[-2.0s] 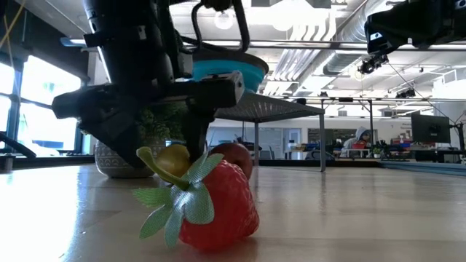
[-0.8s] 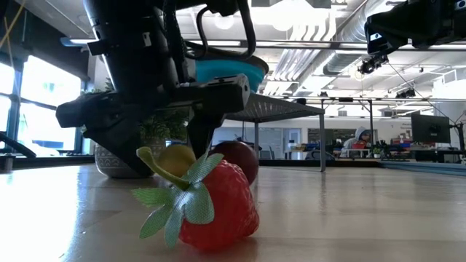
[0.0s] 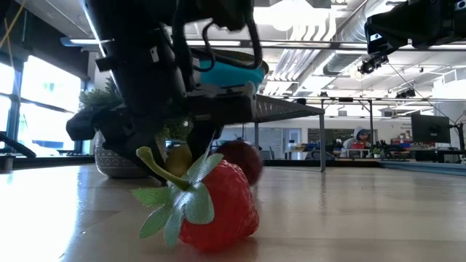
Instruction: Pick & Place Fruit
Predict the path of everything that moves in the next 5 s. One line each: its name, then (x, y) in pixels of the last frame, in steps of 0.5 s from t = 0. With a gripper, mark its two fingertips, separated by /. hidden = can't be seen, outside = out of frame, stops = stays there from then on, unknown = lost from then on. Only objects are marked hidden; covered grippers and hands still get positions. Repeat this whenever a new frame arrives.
yellow lemon: (182, 163) (183, 163) (184, 163) (185, 163) (185, 163) (186, 163) (187, 163) (196, 157) (219, 121) (250, 31) hidden
dark red pomegranate: (238, 165) (242, 165) (245, 165) (245, 165) (246, 165) (250, 167) (247, 166) (257, 167) (270, 169) (255, 169) (262, 168)
robot's left gripper: (168, 173)/(204, 172) (171, 175)/(206, 174) (172, 176)/(206, 175) (172, 177)/(206, 176) (172, 176)/(206, 176) (177, 173)/(211, 171) (179, 174)/(208, 173) (176, 179)/(206, 177) (205, 146)/(238, 142) (239, 38)/(268, 28) outside

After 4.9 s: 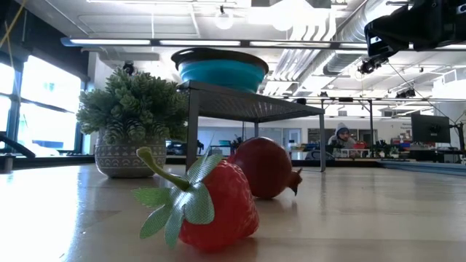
robot's left gripper: outside (224, 30)/(240, 30) (203, 57)/(218, 59) (202, 59)/(218, 62) (201, 57)/(221, 61) (221, 44)/(224, 45) (269, 17)/(269, 17) (325, 12)/(325, 12) (341, 11)/(341, 11) (339, 13)/(339, 13) (335, 18)/(335, 18)
robot's right gripper: (371, 25)/(370, 25) (371, 27)/(371, 27) (373, 33)/(373, 33) (373, 34)/(373, 34) (373, 34)/(373, 34) (373, 34)/(372, 34) (373, 34)/(373, 34) (374, 34)/(374, 34) (379, 32)/(379, 32) (377, 33)/(377, 33) (370, 36)/(370, 36)

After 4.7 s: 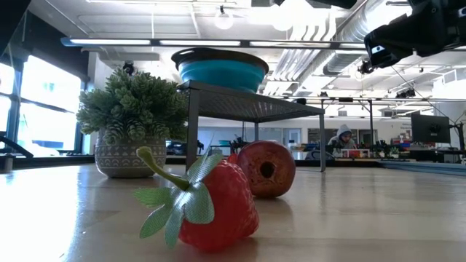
robot's left gripper: (341, 11)/(341, 11) (317, 37)/(317, 37) (297, 42)/(297, 42) (234, 5)/(234, 5) (151, 15)/(151, 15) (99, 1)/(99, 1) (71, 24)/(71, 23) (67, 23)/(67, 23) (66, 33)/(66, 33) (61, 56)/(60, 56) (58, 67)/(57, 67)
robot's right gripper: (372, 34)/(372, 35) (369, 36)/(369, 36) (364, 40)/(364, 40) (363, 42)/(363, 42) (351, 37)/(351, 37) (347, 17)/(347, 17) outside (280, 18)/(280, 18) (249, 43)/(249, 43) (228, 84)/(228, 84) (225, 89)/(230, 98)

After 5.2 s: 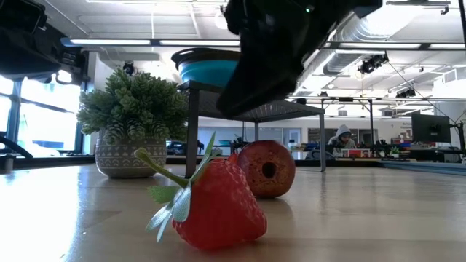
red-orange pear: (229, 167) (229, 167) (229, 167) (229, 167) (229, 167) (228, 167) (225, 151) (216, 75) (222, 28) (234, 47) hidden
robot's left gripper: (57, 68)/(57, 68) (57, 69)/(57, 69) (71, 64)/(71, 64) (71, 67)/(71, 67) (70, 72)/(69, 72) stops
robot's right gripper: (219, 109)/(225, 116) (223, 120)/(229, 125) (227, 135)/(233, 138) (222, 150)/(229, 152) (219, 156)/(226, 157) (218, 154)/(221, 155) (218, 152)/(218, 152) (205, 74)/(206, 74) outside (229, 33)/(229, 33) (233, 46)/(235, 46)

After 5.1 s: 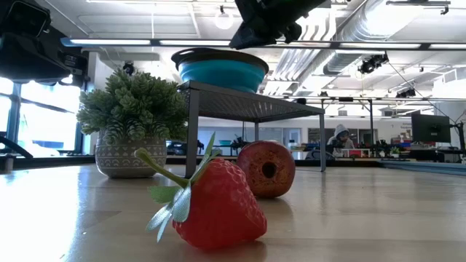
robot's right gripper: (232, 45)/(236, 47) outside/(230, 6) outside/(241, 1) (265, 58)/(274, 70) (266, 119)/(278, 127) (247, 159)/(260, 164) (235, 149)/(257, 158) (230, 163)/(249, 168) (226, 165)/(245, 170) (241, 148)/(254, 150) (234, 148)/(248, 152)

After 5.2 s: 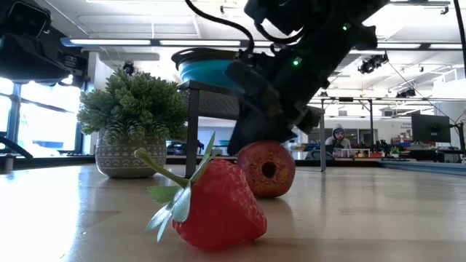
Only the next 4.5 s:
small red strawberry: hidden hidden hidden hidden (240, 98) (238, 46) (238, 28) hidden hidden hidden
robot's right gripper: (231, 154)/(245, 157) (225, 169)/(240, 170) (225, 168)/(235, 169) (230, 169)/(231, 169) (223, 132)/(223, 132) (216, 25)/(216, 25) (226, 6)/(226, 6) (232, 52)/(232, 52) (238, 52)/(240, 53) (229, 15)/(237, 20)

